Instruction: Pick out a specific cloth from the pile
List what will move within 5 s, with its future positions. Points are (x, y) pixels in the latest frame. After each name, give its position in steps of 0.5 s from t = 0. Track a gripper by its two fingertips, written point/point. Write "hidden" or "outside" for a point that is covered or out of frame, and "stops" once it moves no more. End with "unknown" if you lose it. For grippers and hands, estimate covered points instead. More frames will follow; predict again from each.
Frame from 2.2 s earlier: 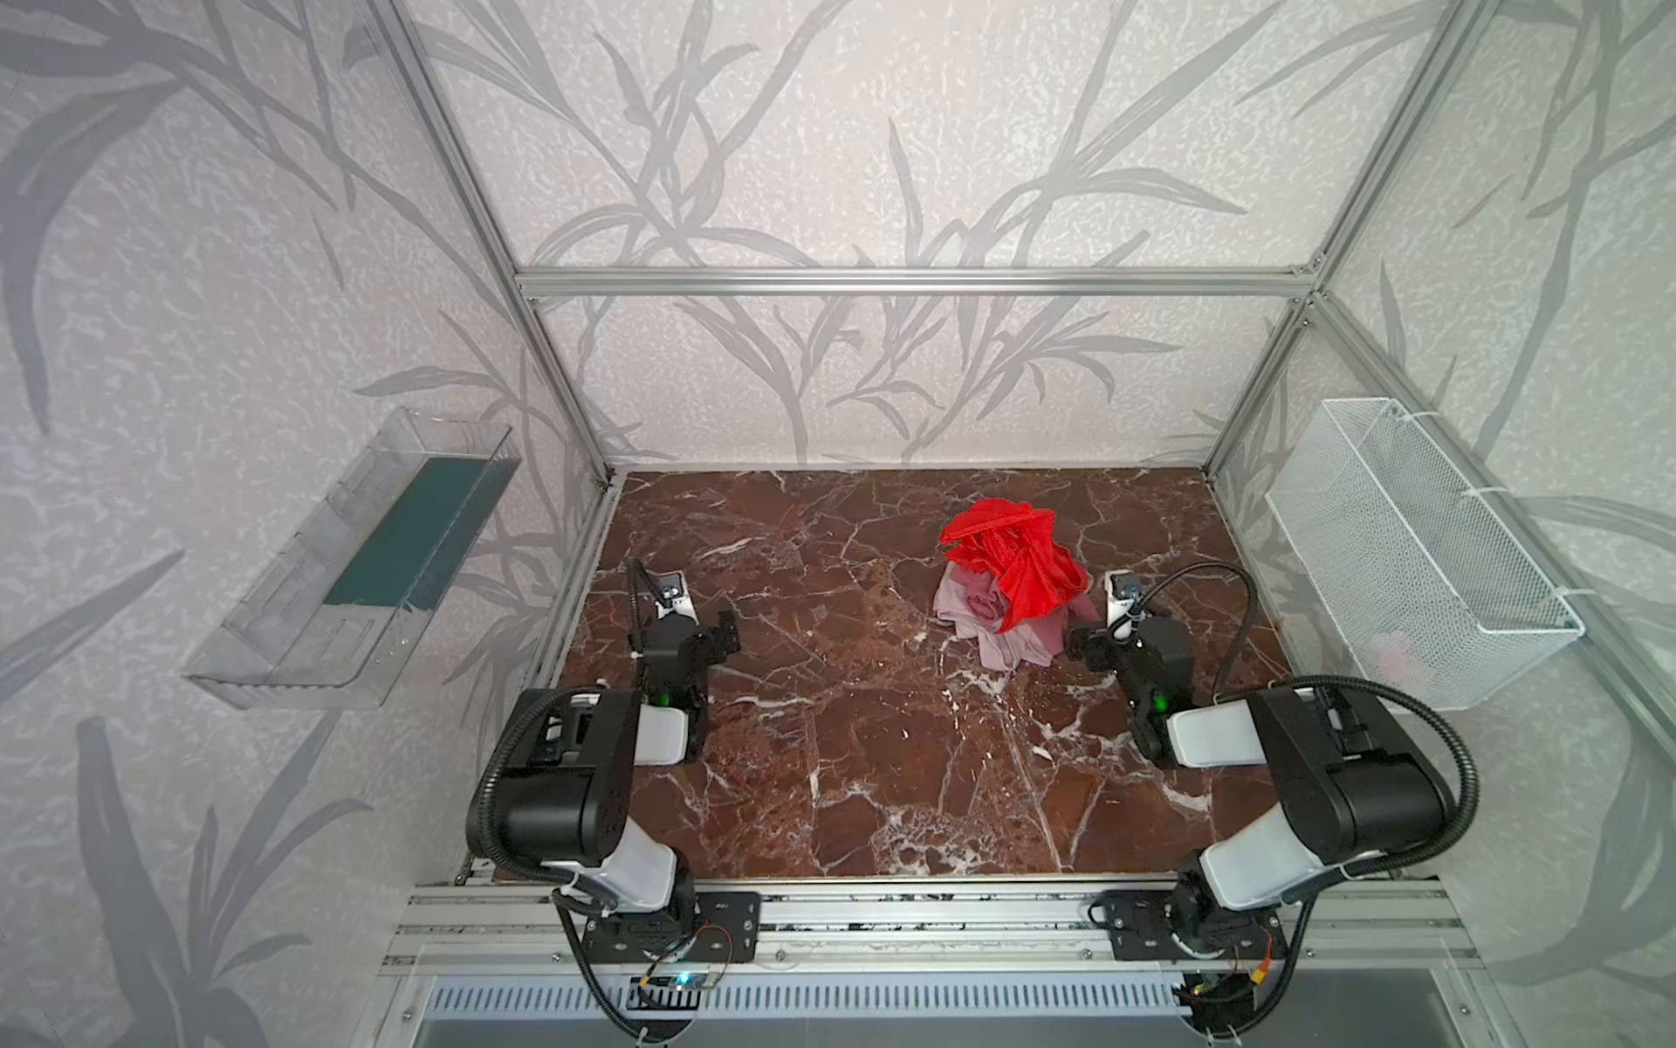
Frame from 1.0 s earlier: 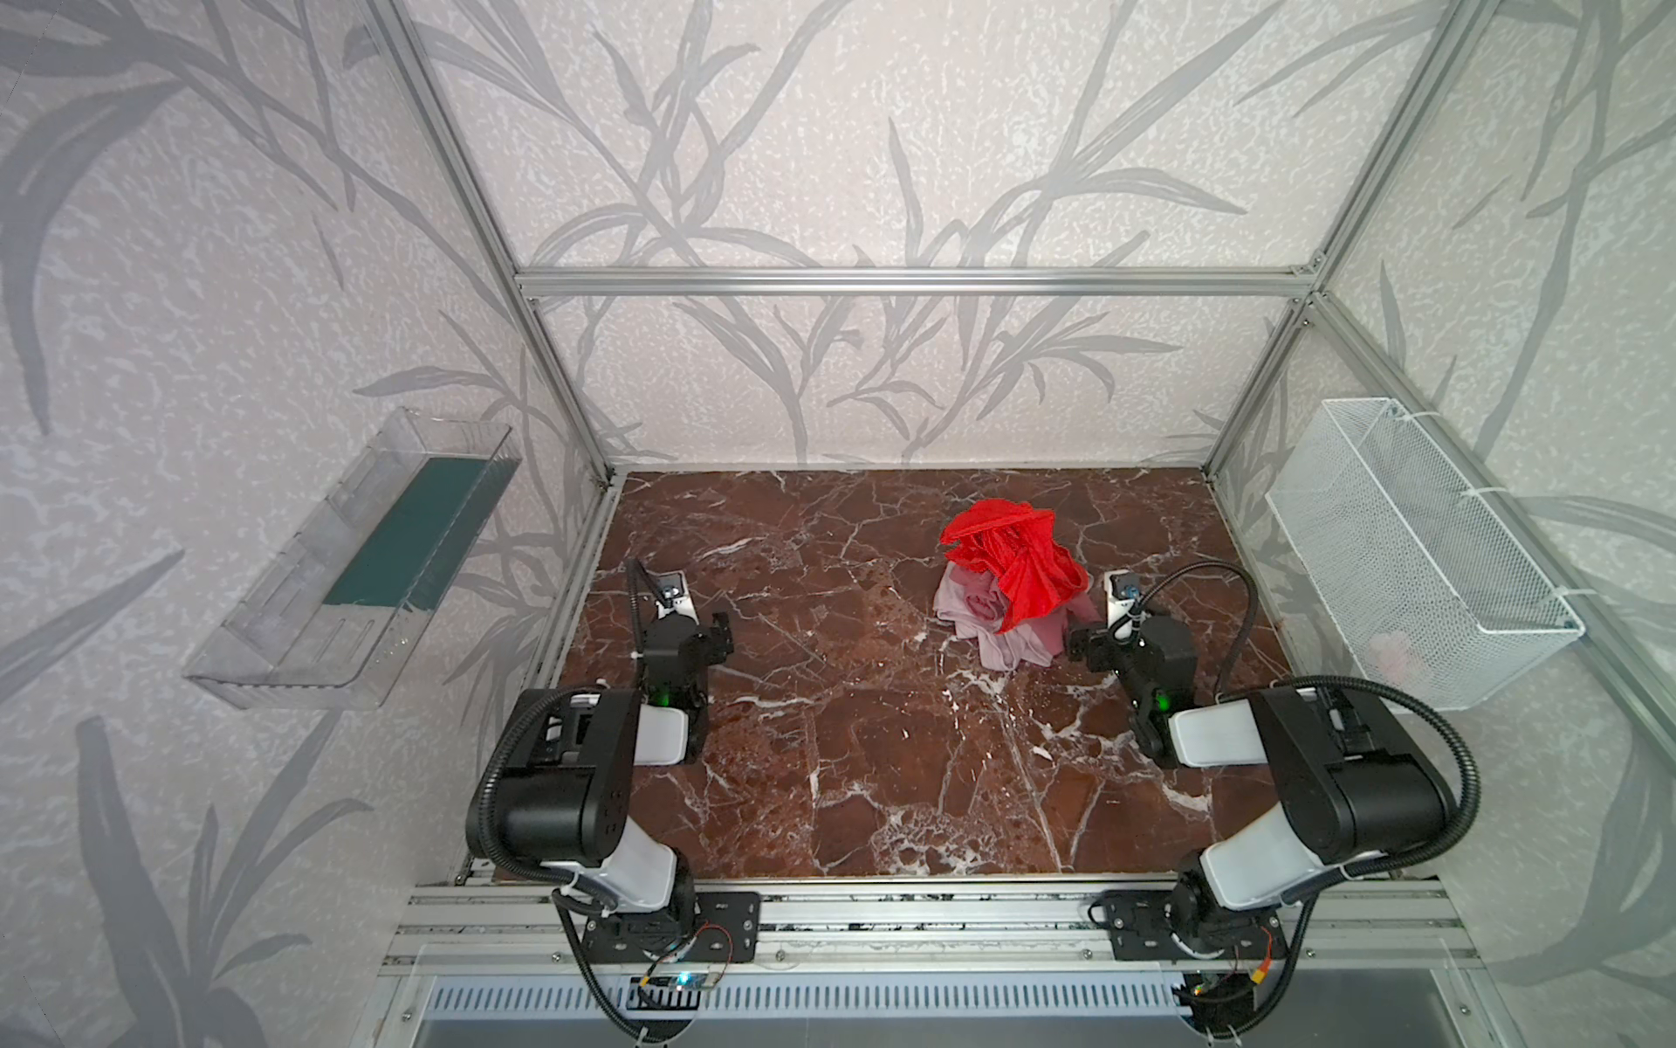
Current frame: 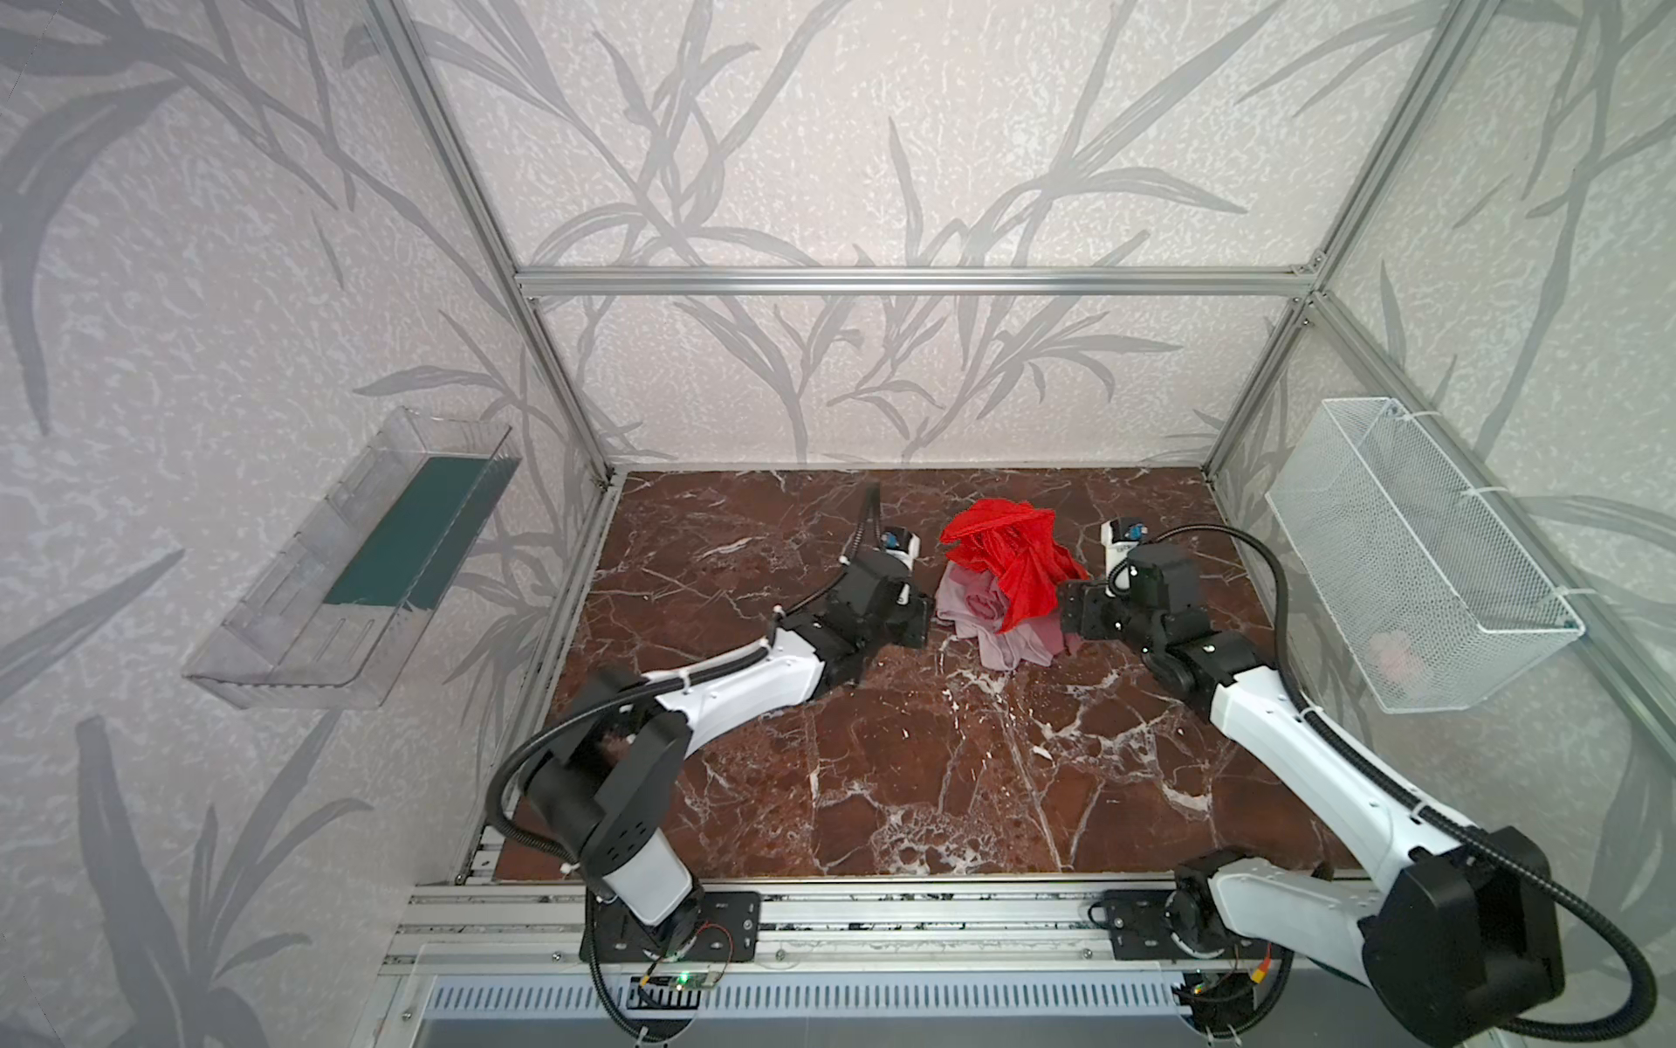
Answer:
light pink cloth: (995, 613) (995, 613) (995, 613) (995, 613) (1003, 617) (1015, 618) (1022, 611) (1025, 602) (1014, 593) (988, 581) (953, 557)
red cloth: (1013, 555) (1013, 555) (1013, 555) (1013, 555) (1017, 553) (1029, 546) (1042, 533) stops
robot's left gripper: (910, 598)/(933, 605) (988, 653)/(1008, 663) (986, 655)/(1008, 665) (988, 657)/(991, 658) (981, 641)/(981, 642) (1005, 579)/(1005, 580) (1026, 536)/(1026, 536) (1022, 527)/(1022, 527) (1020, 485)/(1021, 485) (1001, 424)/(1002, 424) (952, 401)/(953, 401)
robot's right gripper: (1060, 588)/(1116, 588) (1089, 579)/(1142, 587) (1088, 580)/(1140, 589) (1090, 580)/(1142, 590) stops

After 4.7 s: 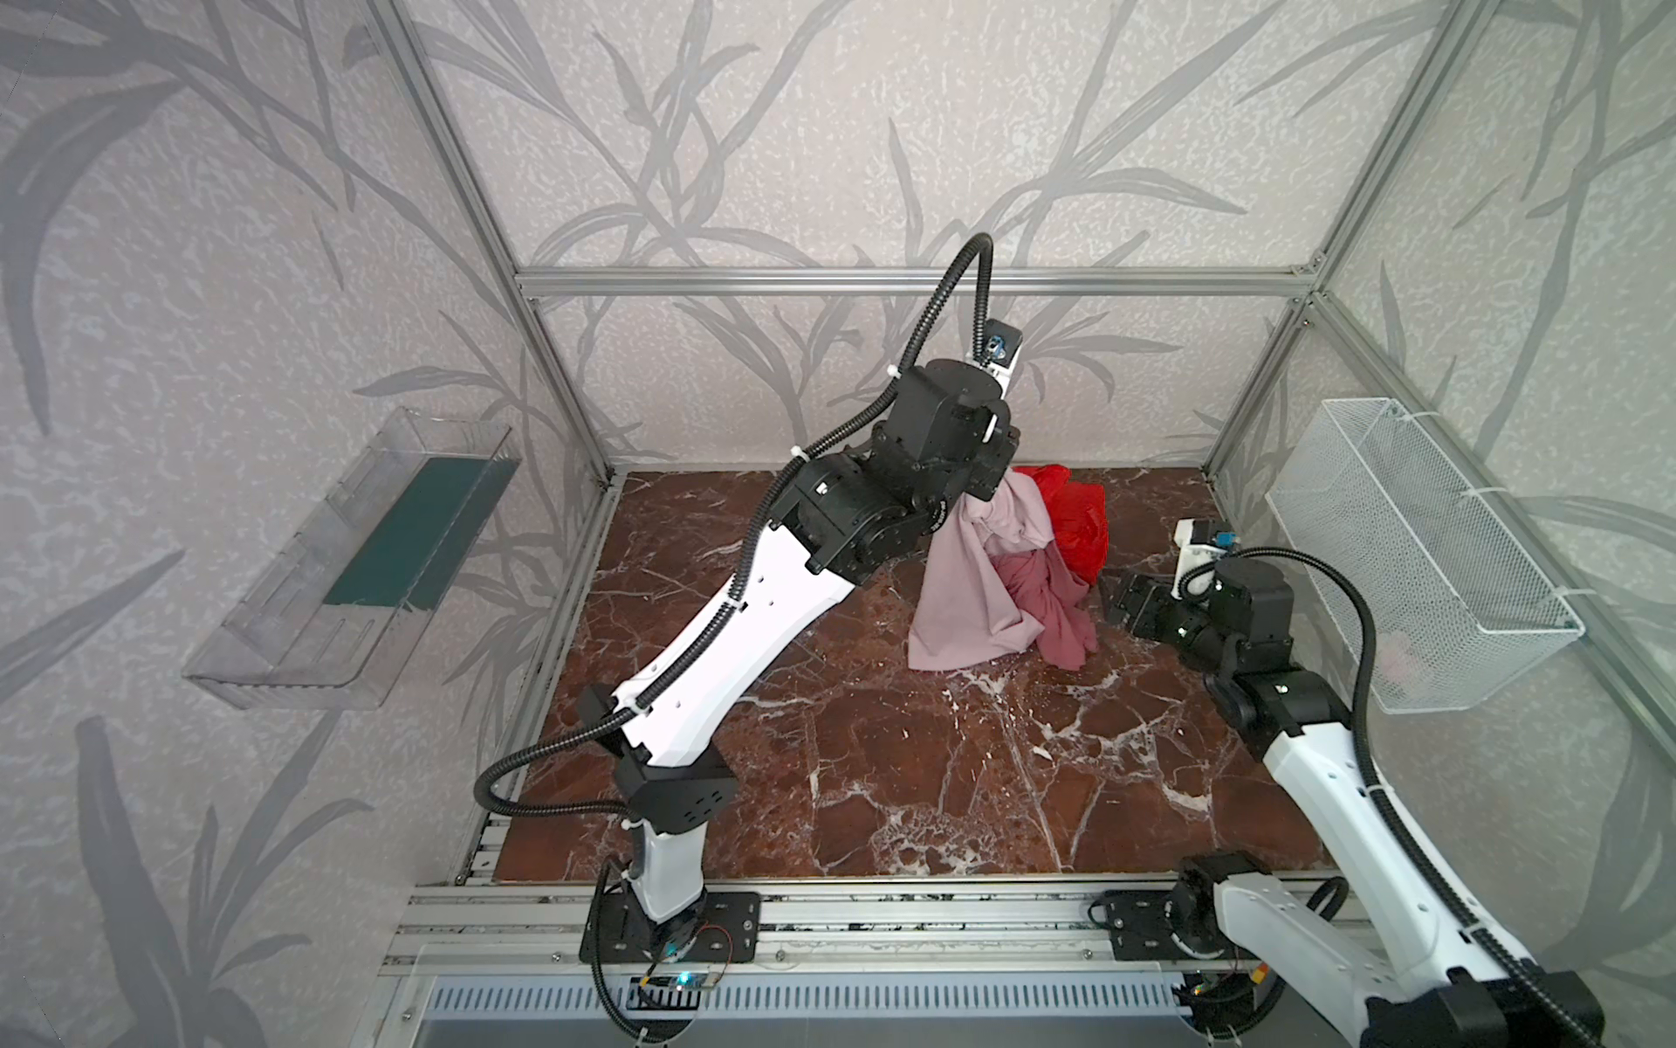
light pink cloth: (974, 571) (935, 545) (817, 545) (754, 564) (737, 592) (739, 593) (751, 586) (765, 582) stops
dark pink cloth: (1042, 603) (1021, 603) (1008, 609) stops
robot's left gripper: (980, 412)/(981, 412) (918, 378)/(919, 379) (813, 338)/(814, 338) (719, 366)/(720, 366) (683, 458)/(683, 458) (711, 463)/(712, 463) (816, 437)/(819, 437) (769, 473)/(816, 475) (717, 647)/(760, 640) (734, 670)/(769, 664) (727, 671)/(760, 665)
robot's right gripper: (1100, 572)/(1149, 585) (1098, 569)/(1146, 582) (1098, 568)/(1145, 582) (1095, 565)/(1141, 578) (1090, 568)/(1135, 581) (1085, 570)/(1129, 583) (1084, 571)/(1129, 584) (1057, 583)/(1102, 591) (992, 620)/(1037, 616) stops

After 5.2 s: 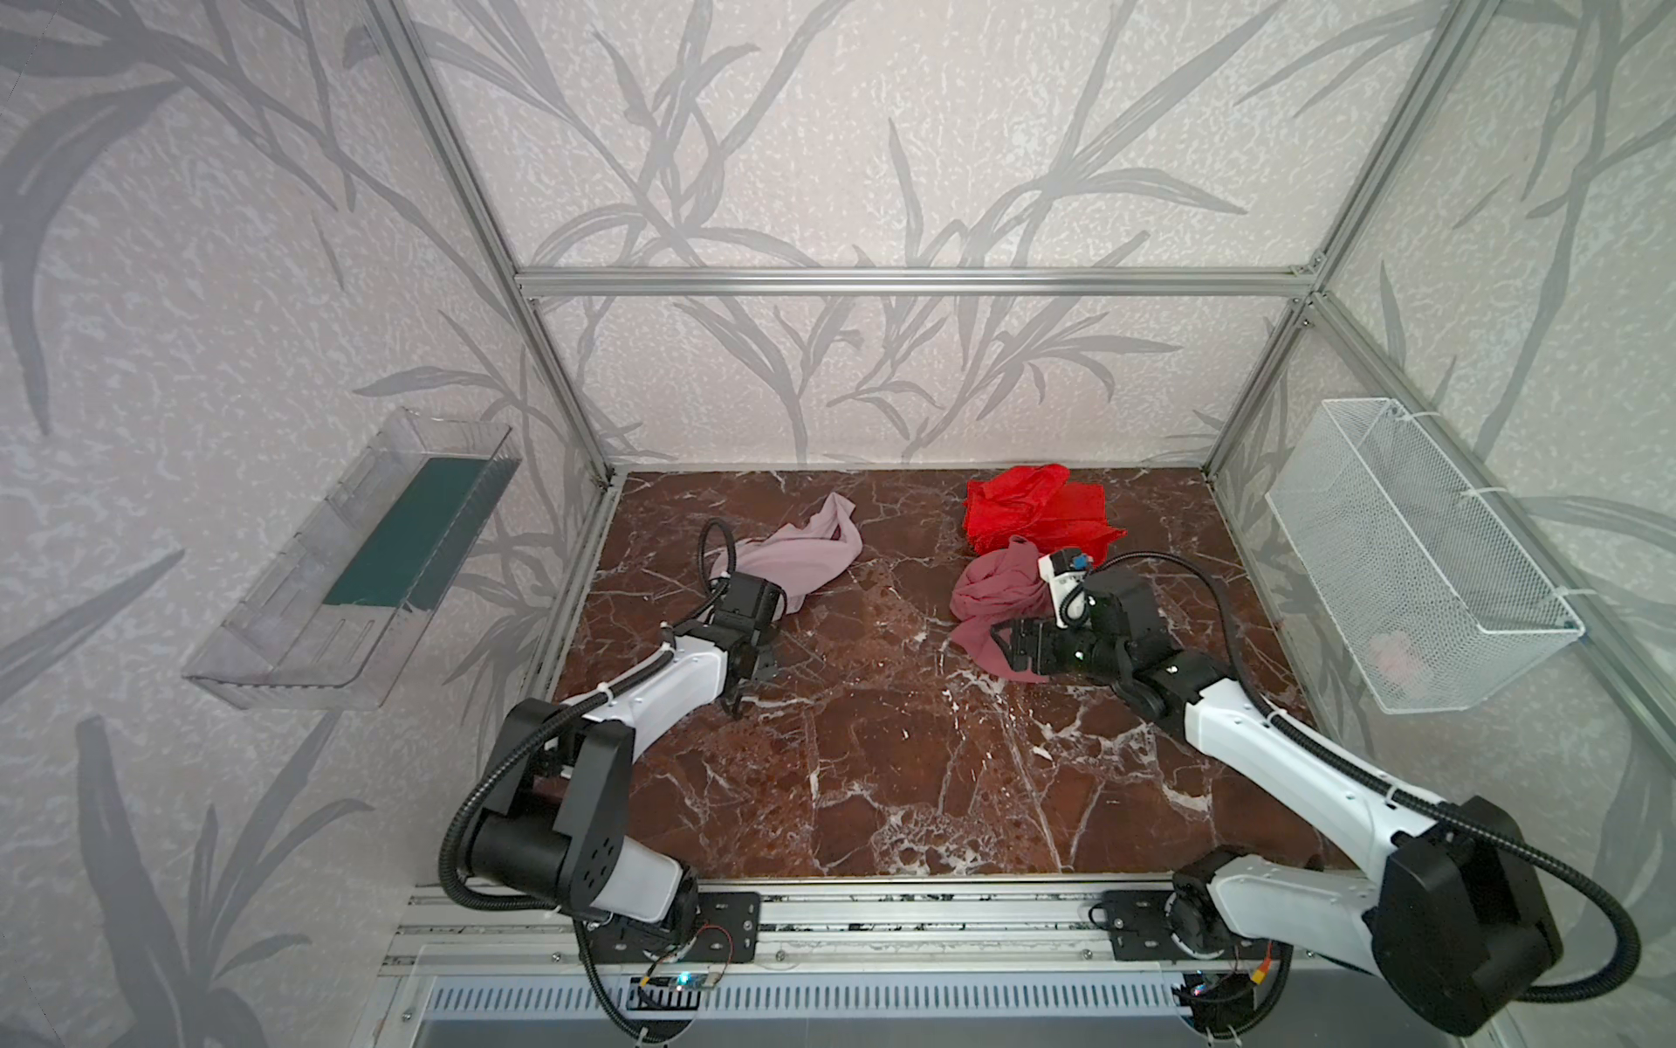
light pink cloth: (765, 582) (765, 582) (765, 582) (763, 597) (756, 622) (767, 606) (793, 585) stops
robot's left gripper: (722, 668)/(752, 662) (726, 668)/(747, 665) (726, 664)/(727, 664) (719, 643)/(719, 643) (696, 630)/(697, 630) (753, 501)/(753, 501) (806, 484)/(806, 484) (770, 549)/(796, 550) (824, 616)/(852, 623) (828, 635)/(841, 639) (825, 620)/(826, 620)

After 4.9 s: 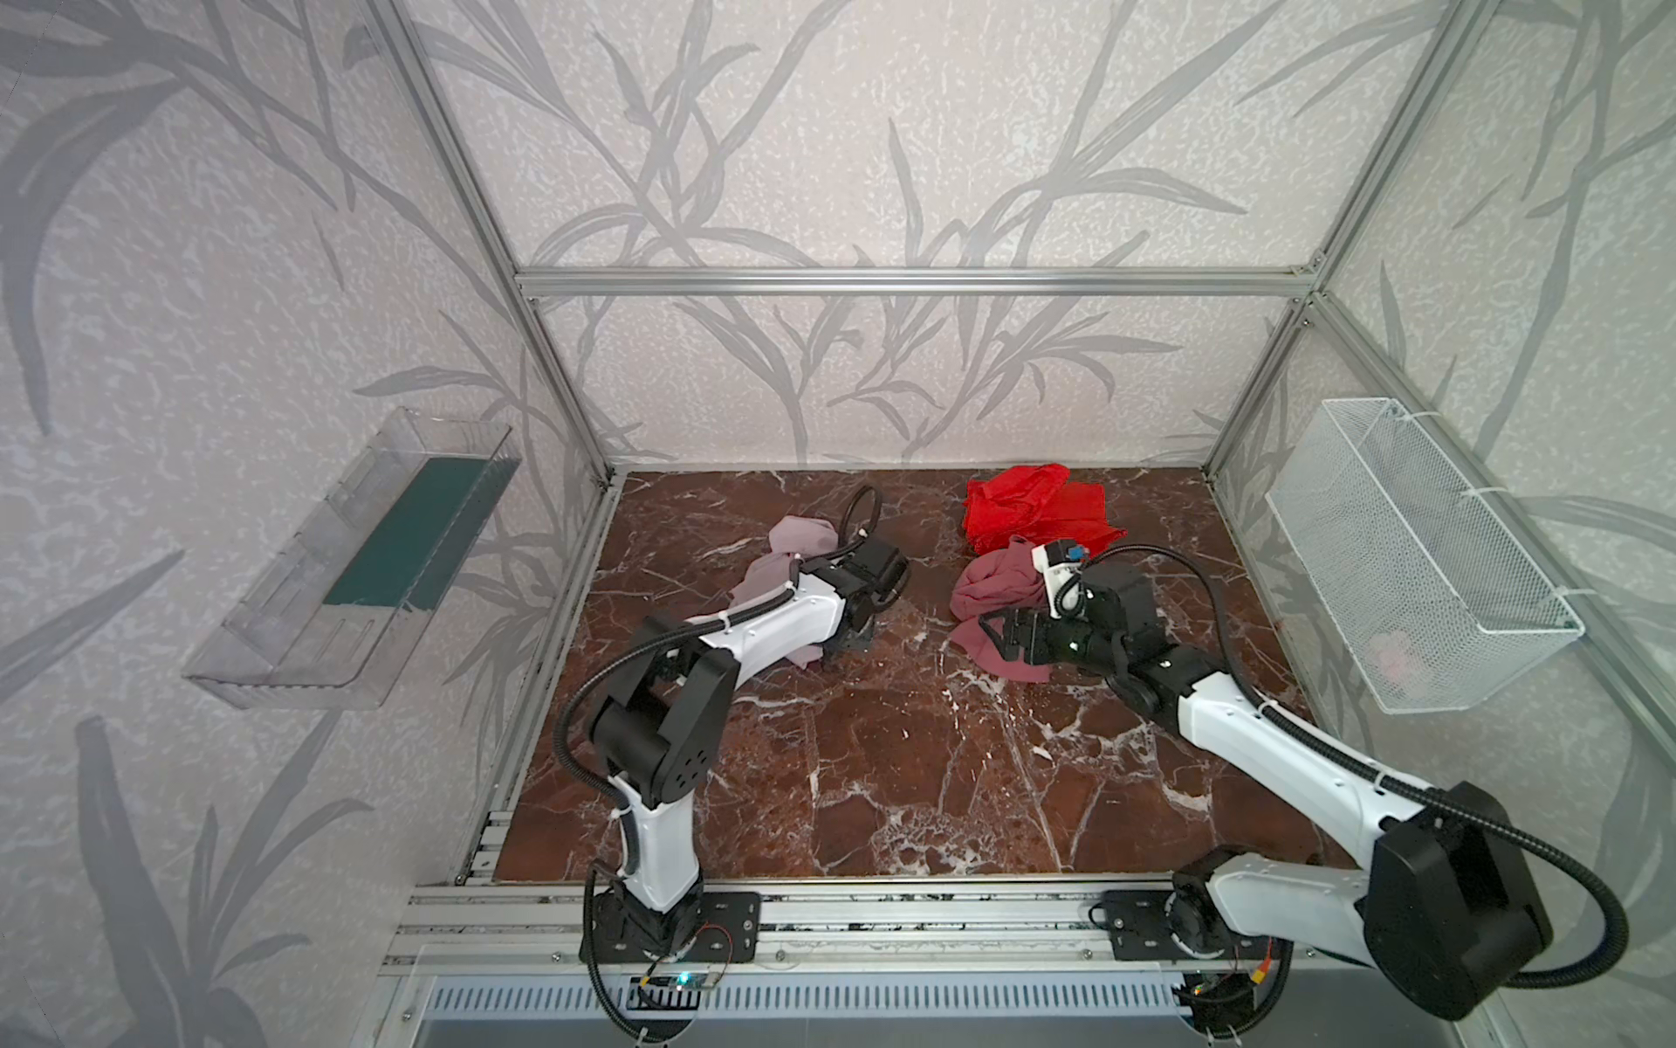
light pink cloth: (788, 592) (796, 600) (793, 603) (793, 604) (793, 605) (793, 605) (779, 601) (720, 584) (707, 582) stops
robot's left gripper: (828, 629)/(829, 629) (792, 597)/(792, 597) (784, 560)/(785, 560) (767, 582)/(787, 583) (774, 569)/(799, 570) (812, 613)/(824, 613) (790, 620)/(801, 618) (711, 600)/(722, 595) (732, 559)/(757, 553) (692, 594)/(739, 589) (652, 626)/(704, 619)
robot's right gripper: (980, 619)/(1023, 616) (980, 621)/(1022, 618) (980, 618)/(1022, 615) (990, 621)/(1032, 616) (1000, 622)/(1045, 616) (997, 622)/(1041, 617) (982, 614)/(1025, 609) (979, 598)/(1024, 594) (1026, 583)/(1078, 578) (1110, 602)/(1176, 606) (1103, 620)/(1171, 625)

